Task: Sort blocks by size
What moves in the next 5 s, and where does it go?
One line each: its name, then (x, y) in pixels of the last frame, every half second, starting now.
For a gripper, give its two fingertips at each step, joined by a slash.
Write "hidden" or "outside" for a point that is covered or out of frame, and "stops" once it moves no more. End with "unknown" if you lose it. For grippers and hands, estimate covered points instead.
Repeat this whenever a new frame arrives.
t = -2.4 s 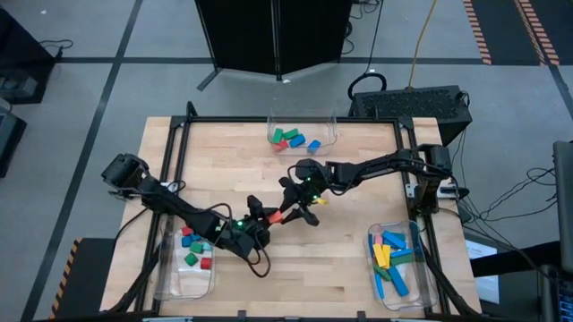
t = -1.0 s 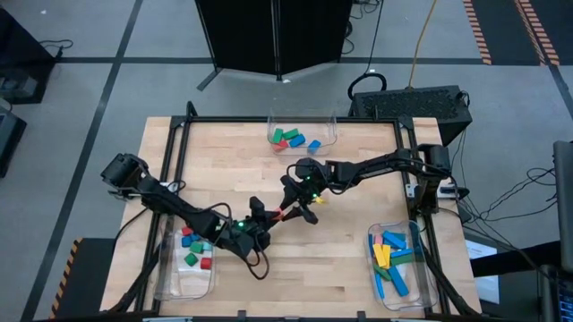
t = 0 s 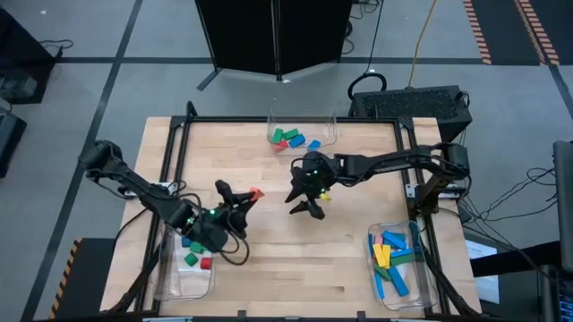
red block: (256, 194) (273, 167) (285, 137) (289, 121) (288, 123) (286, 136) stops
robot's left gripper: (256, 195)/(258, 200) (269, 167)/(270, 171) (284, 129)/(286, 134) (288, 116)/(290, 121) (289, 121)/(291, 125) (287, 120)/(291, 130) (285, 132)/(288, 143) (276, 163)/(278, 175) (259, 183)/(259, 186) (240, 185)/(240, 185) (233, 183)/(233, 183)
robot's right gripper: (289, 212)/(285, 202) (308, 219)/(305, 210) (316, 216)/(314, 206) (319, 207)/(317, 197) (320, 208)/(318, 198) (320, 208)/(318, 198) (316, 209)/(314, 198) (303, 215)/(301, 205) (316, 193)/(316, 192) (339, 179)/(339, 179) (356, 177)/(356, 176)

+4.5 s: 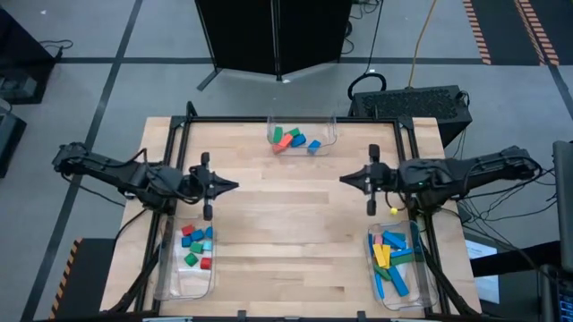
robot's left gripper: (240, 185)/(240, 185) (233, 183)/(233, 183) (230, 183)/(230, 183) (225, 183)/(225, 183) (229, 185)/(229, 185) (230, 182)/(230, 182) (226, 183)/(226, 183) (224, 186)/(224, 186) (227, 196)/(227, 196) (225, 189)/(225, 189) (224, 188)/(224, 188)
robot's right gripper: (339, 179)/(339, 179) (356, 177)/(356, 176) (366, 177)/(366, 177) (362, 176)/(362, 176) (357, 180)/(357, 180) (355, 181)/(355, 181) (355, 182)/(355, 182) (354, 182)/(354, 182) (354, 185)/(354, 185) (356, 182)/(356, 182) (359, 181)/(359, 181)

